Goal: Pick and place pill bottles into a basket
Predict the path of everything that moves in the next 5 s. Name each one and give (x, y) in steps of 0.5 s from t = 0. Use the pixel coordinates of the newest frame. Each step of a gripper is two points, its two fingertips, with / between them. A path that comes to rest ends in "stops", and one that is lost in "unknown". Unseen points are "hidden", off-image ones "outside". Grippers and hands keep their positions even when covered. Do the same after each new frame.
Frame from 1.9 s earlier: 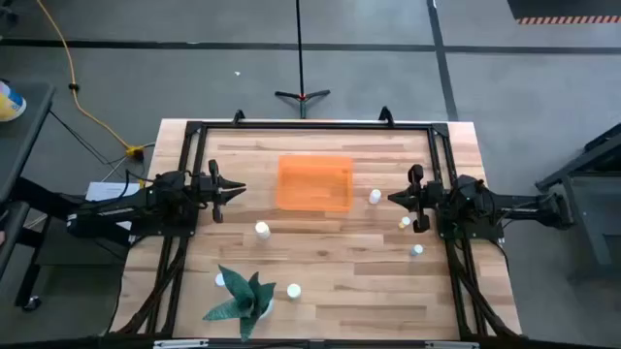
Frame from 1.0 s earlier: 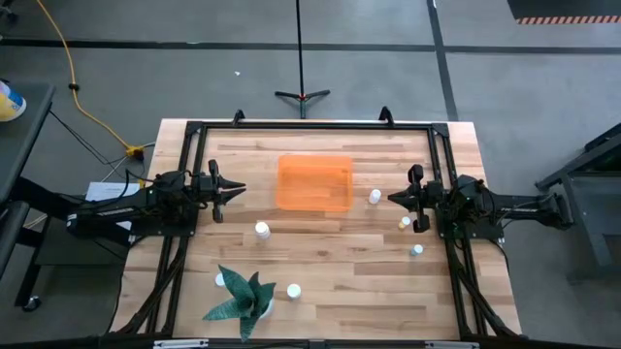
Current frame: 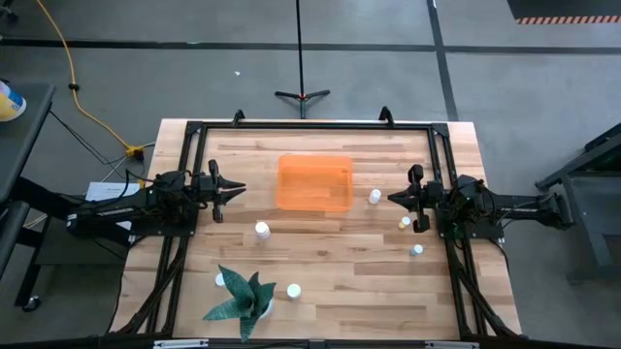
robot's right gripper: (388, 198)/(388, 197) (388, 198)/(388, 197) (388, 197)/(388, 197) (388, 198)/(388, 197) (388, 190)/(388, 190) (382, 183)/(385, 171) (371, 195)/(374, 182) (370, 199)/(373, 186) (371, 197)/(376, 185) (371, 200)/(375, 188) (371, 197)/(374, 190)

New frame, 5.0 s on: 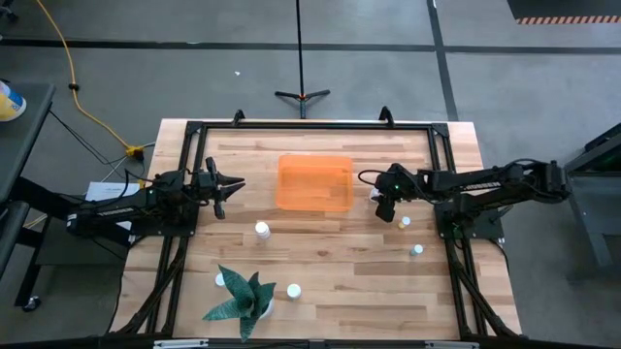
small white pill bottle: (375, 196) (362, 186) (350, 176) (338, 166) stops
robot's right gripper: (371, 197)/(374, 190) (360, 184)/(362, 177) (341, 173)/(343, 165) (335, 168)/(336, 162) (335, 172)/(337, 164) (336, 171)/(339, 160) (374, 198)/(377, 185) (398, 220)/(402, 207) (402, 230)/(403, 216) stops

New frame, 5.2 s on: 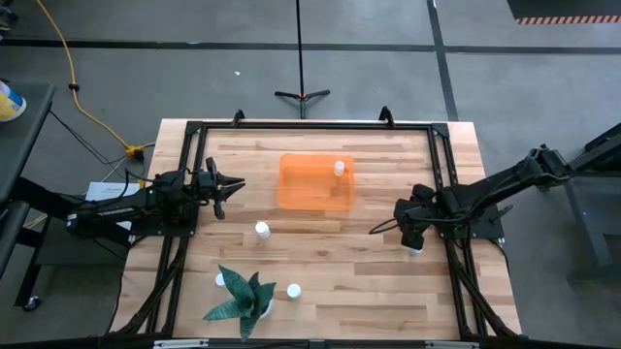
yellow pill bottle: hidden hidden hidden hidden hidden (359, 195) (345, 185) stops
robot's right gripper: (402, 226)/(406, 212) (405, 229)/(409, 215) (402, 225)/(407, 212) (402, 225)/(405, 215) (401, 224)/(403, 218) (368, 203)/(369, 196) (343, 185)/(343, 178) (341, 188)/(341, 181) (342, 190)/(342, 183) (338, 186)/(338, 174) (359, 199)/(359, 186)

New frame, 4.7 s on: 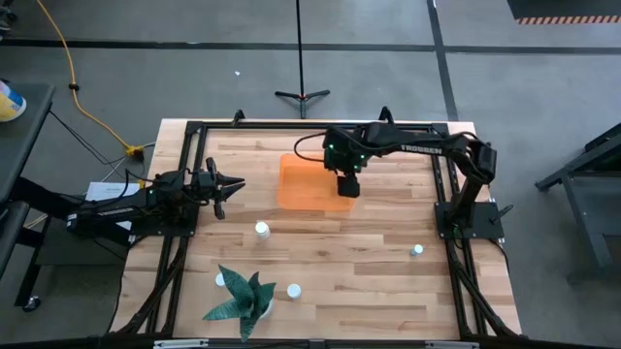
robot's right gripper: (339, 184)/(340, 172) (381, 217)/(382, 203) (409, 250)/(409, 236) (412, 251)/(413, 237) (416, 254)/(417, 240) (415, 256)/(416, 241) (416, 256)/(417, 242) (417, 256)/(417, 244) (416, 253)/(417, 245) (415, 252)/(415, 245) (374, 217)/(373, 209)

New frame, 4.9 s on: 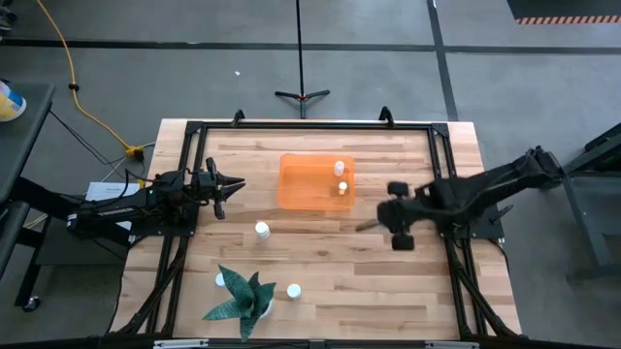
robot's left gripper: (244, 180)/(245, 184) (244, 180)/(245, 184) (244, 180)/(245, 184) (244, 180)/(245, 184) (244, 180)/(245, 184) (244, 180)/(245, 184) (244, 180)/(245, 184) (245, 181)/(245, 186) (245, 183)/(246, 187) (245, 183)/(242, 201) (266, 202)/(264, 218)
robot's right gripper: (384, 226)/(383, 218) (348, 188)/(347, 181) (333, 183)/(332, 177) (333, 186)/(331, 180) (331, 187)/(329, 178) (334, 173)/(332, 166) (363, 177)/(363, 175) (383, 185)/(383, 185) stops

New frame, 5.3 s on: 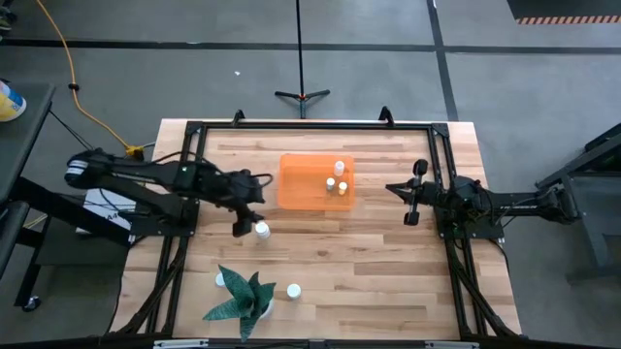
large white pill bottle: (262, 231) (262, 231) (262, 231) (263, 231) (272, 229) (289, 206) (296, 175) (293, 174) stops
robot's left gripper: (264, 202)/(265, 218) (260, 217)/(263, 232) (261, 219)/(262, 234) (261, 221)/(262, 236) (263, 223)/(264, 234) (290, 197)/(291, 209) (291, 164)/(293, 175) (287, 165)/(289, 176) (284, 159)/(287, 174) (267, 187)/(272, 202) (243, 242)/(247, 258)

